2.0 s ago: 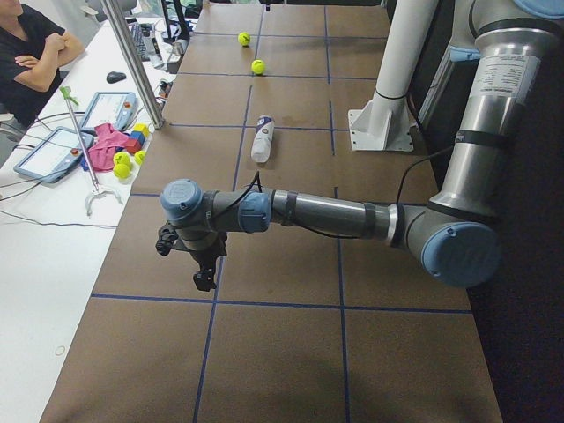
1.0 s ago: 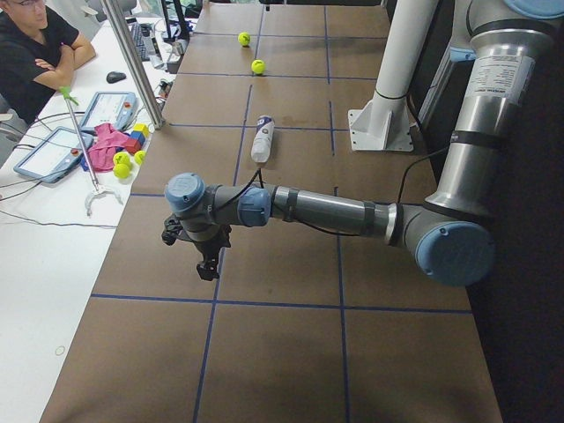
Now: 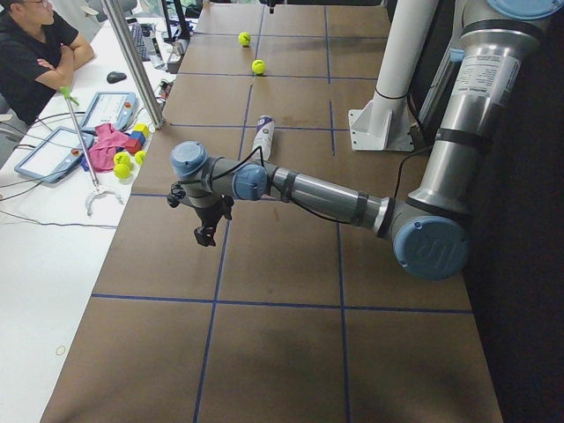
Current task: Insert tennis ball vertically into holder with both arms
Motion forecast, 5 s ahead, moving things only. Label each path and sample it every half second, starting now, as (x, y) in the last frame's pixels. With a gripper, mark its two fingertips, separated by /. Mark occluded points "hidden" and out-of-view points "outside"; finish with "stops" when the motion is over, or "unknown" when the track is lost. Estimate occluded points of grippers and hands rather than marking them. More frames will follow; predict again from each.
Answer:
robot's left gripper: (215, 249)/(230, 225) (207, 227)/(226, 207) (213, 204)/(235, 190) (223, 174)/(245, 165) (225, 148)/(247, 143) (233, 134)/(255, 133) (248, 120)/(269, 121) (248, 118)/(268, 120) (253, 119)/(273, 122) (258, 121)/(278, 123) (257, 124)/(277, 126)

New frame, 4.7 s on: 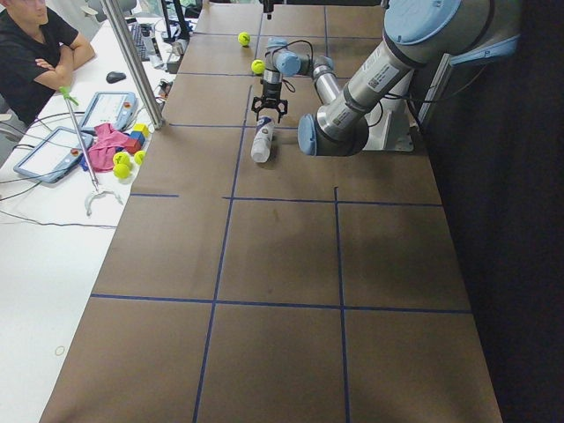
clear tennis ball can: (263, 139) (263, 139) (263, 139) (261, 136) (255, 124) (249, 112) (255, 108) (262, 103) (269, 99) (271, 100) (273, 102)
robot's left gripper: (258, 123)/(278, 125) (257, 125)/(276, 127) (257, 127)/(276, 129) (258, 128)/(272, 130) (252, 121)/(266, 123) (243, 99)/(258, 100) (246, 82)/(261, 81) (258, 75)/(273, 73) (264, 78)/(279, 76) (266, 86)/(281, 83) (267, 89)/(282, 85)
robot's right gripper: (270, 22)/(266, 16) (269, 21)/(266, 16) (270, 21)/(266, 15) (270, 21)/(266, 15) (270, 21)/(266, 15) (269, 21)/(265, 15) (268, 19)/(264, 13) (266, 17)/(261, 11) (261, 14)/(259, 8) (259, 15)/(256, 10) (258, 25)/(257, 18)

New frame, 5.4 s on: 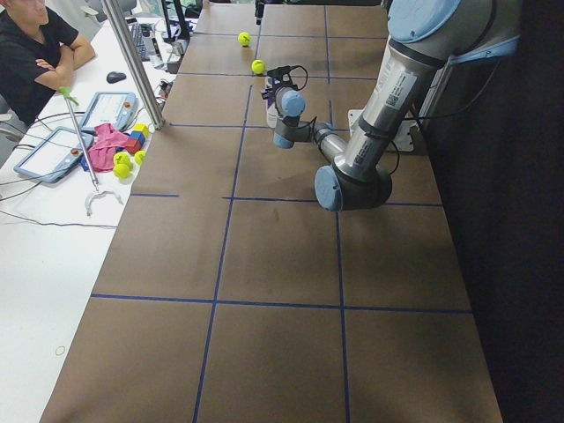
yellow tennis ball: (257, 67) (257, 67) (257, 67) (257, 67) (257, 67) (257, 67) (257, 67) (258, 65) (258, 59) (259, 53) (266, 60)
robot's right gripper: (259, 31)/(257, 24) (254, 39)/(254, 31) (254, 45)/(254, 36) (256, 50)/(255, 41) (259, 60)/(258, 50) (260, 69)/(258, 59) (261, 74)/(259, 64) (259, 73)/(258, 65) (256, 56)/(255, 50) (259, 57)/(261, 53) (267, 67)/(270, 63)

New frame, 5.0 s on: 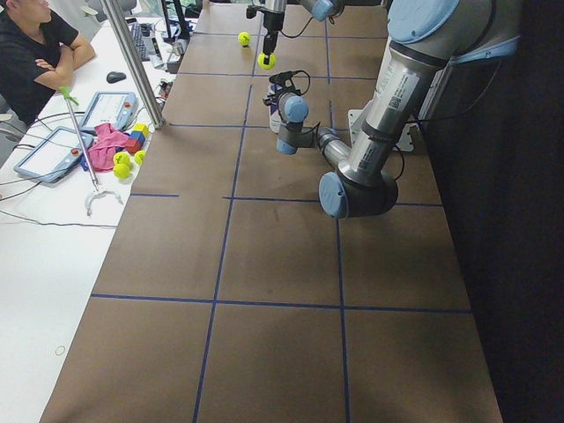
yellow tennis ball: (266, 61) (273, 67) (276, 88) (276, 115) (277, 124) stops
robot's right gripper: (267, 68)/(271, 64) (274, 75)/(277, 71) (276, 79)/(280, 72) (272, 73)/(277, 67) (257, 52)/(260, 45) (250, 35)/(249, 25) (237, 31)/(236, 21) (241, 34)/(240, 24) (244, 42)/(243, 31) stops

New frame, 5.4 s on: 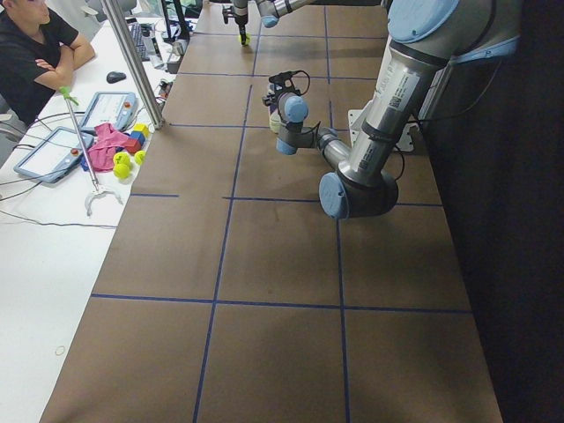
yellow tennis ball: (244, 39) (238, 40) (239, 50) (248, 59) (259, 66) (269, 73) (275, 93) (277, 113) hidden hidden hidden
robot's left gripper: (268, 96)/(286, 91) (268, 96)/(286, 91) (268, 96)/(286, 91) (268, 97)/(286, 91) (268, 96)/(286, 91) (268, 97)/(286, 91) (268, 96)/(286, 91) (265, 97)/(285, 91) (260, 105)/(280, 98) (262, 115)/(283, 109) (226, 142)/(247, 133)
robot's right gripper: (244, 47)/(243, 37) (238, 45)/(237, 38) (232, 55)/(235, 50) (246, 67)/(252, 64) (261, 79)/(268, 75) (266, 83)/(273, 79) (267, 83)/(276, 77) (264, 74)/(273, 69) (254, 56)/(261, 51) (250, 46)/(256, 40) (250, 36)/(251, 28)

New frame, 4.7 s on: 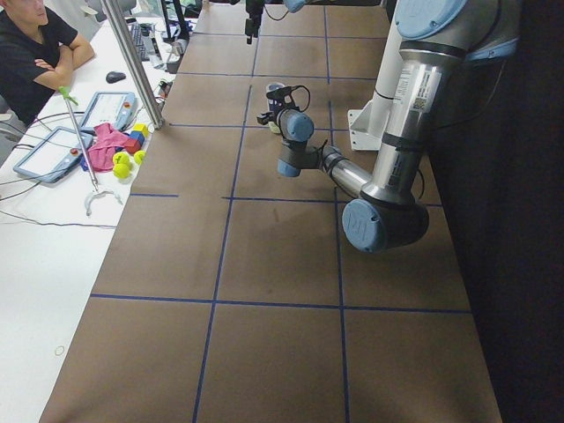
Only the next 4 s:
robot's left gripper: (252, 125)/(273, 118) (210, 155)/(231, 144) (190, 206)/(206, 187) (204, 265)/(216, 237) (223, 295)/(232, 264) (232, 312)/(236, 280) (232, 311)/(237, 279) (233, 303)/(239, 273) (244, 301)/(249, 271)
robot's right gripper: (250, 42)/(254, 35) (249, 32)/(249, 24) (250, 24)/(249, 15) (257, 17)/(255, 9) (260, 13)/(259, 5) (266, 11)/(265, 3) (273, 12)/(273, 4) (280, 10)/(279, 2) (282, 10)/(281, 3)

